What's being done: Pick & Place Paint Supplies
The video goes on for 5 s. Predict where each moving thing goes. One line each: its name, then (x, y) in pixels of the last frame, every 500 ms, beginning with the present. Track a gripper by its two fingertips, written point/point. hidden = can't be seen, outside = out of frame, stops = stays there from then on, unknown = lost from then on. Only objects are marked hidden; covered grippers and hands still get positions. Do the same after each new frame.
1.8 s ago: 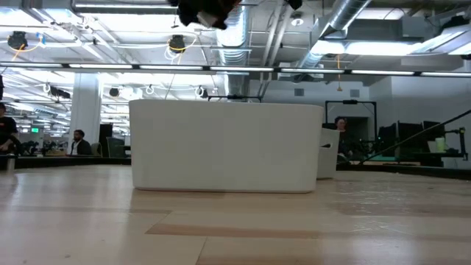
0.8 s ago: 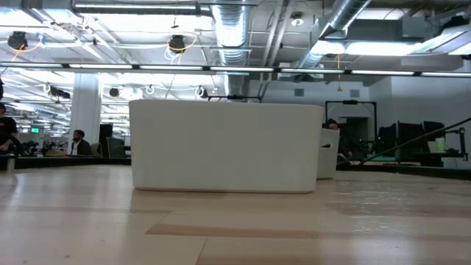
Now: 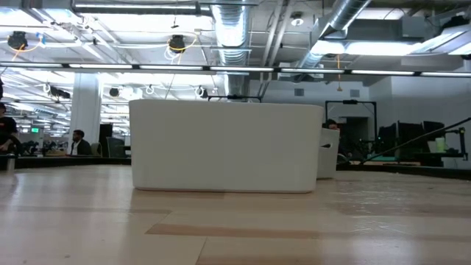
orange and black paint brush: hidden hidden hidden hidden hidden (244, 7) (235, 49) (203, 75) (186, 92) (182, 111) hidden
robot's left gripper: outside outside outside outside outside outside (235, 39)/(236, 34) (200, 62)/(201, 58) (177, 83)/(178, 80) (178, 99)/(179, 96) (181, 109)/(182, 107)

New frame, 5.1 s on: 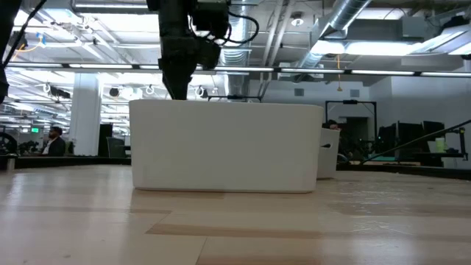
robot's left gripper: (181, 110)/(182, 108) (182, 127)/(183, 126) (184, 128)/(185, 127) (181, 132)/(183, 131) (183, 124)/(185, 121) (186, 77)/(189, 71) outside outside outside (149, 10)/(149, 10) (122, 16)/(122, 16)

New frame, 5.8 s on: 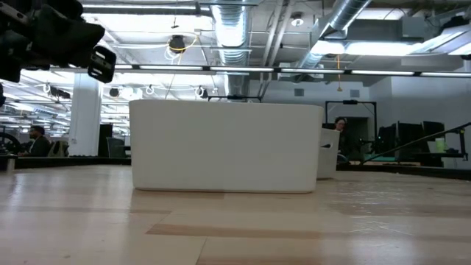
robot's left gripper: (103, 30)/(102, 30) (93, 31)/(93, 31) (83, 29)/(83, 29) (83, 29)/(83, 29) (85, 42)/(85, 42) (89, 61)/(88, 60) (90, 70)/(89, 70) (89, 72)/(89, 72) (87, 77)/(87, 77) stops
robot's right gripper: outside outside outside outside outside outside (280, 62)/(290, 69) (284, 110)/(291, 111) (289, 135)/(296, 136) (295, 149)/(302, 149) (305, 158)/(311, 158)

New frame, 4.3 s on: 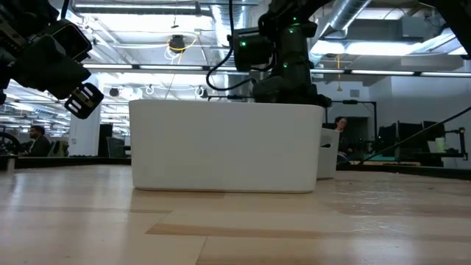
robot's right gripper: (297, 146)/(304, 146) (296, 151)/(302, 150) (304, 158)/(309, 158) (303, 158)/(304, 158) (288, 153)/(289, 153) (285, 153)/(291, 153) (256, 77)/(261, 80) (239, 16)/(239, 16) (262, 8)/(262, 9) (291, 31)/(291, 31) (348, 48)/(348, 48)

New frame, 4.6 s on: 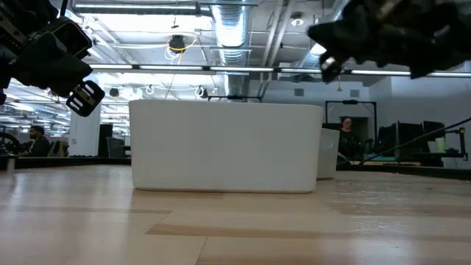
robot's left gripper: (89, 73)/(89, 72) (89, 73)/(88, 72) (89, 73)/(89, 73) (89, 73)/(89, 73) (88, 73)/(88, 72) (89, 73)/(89, 73) (89, 73)/(89, 73) (88, 73)/(88, 72) (95, 67)/(94, 67) (122, 64)/(122, 64) (126, 58)/(126, 58)
robot's right gripper: (304, 31)/(304, 31) (353, 48)/(353, 48) (366, 52)/(366, 52) (387, 58)/(387, 58) (393, 47)/(393, 47) stops

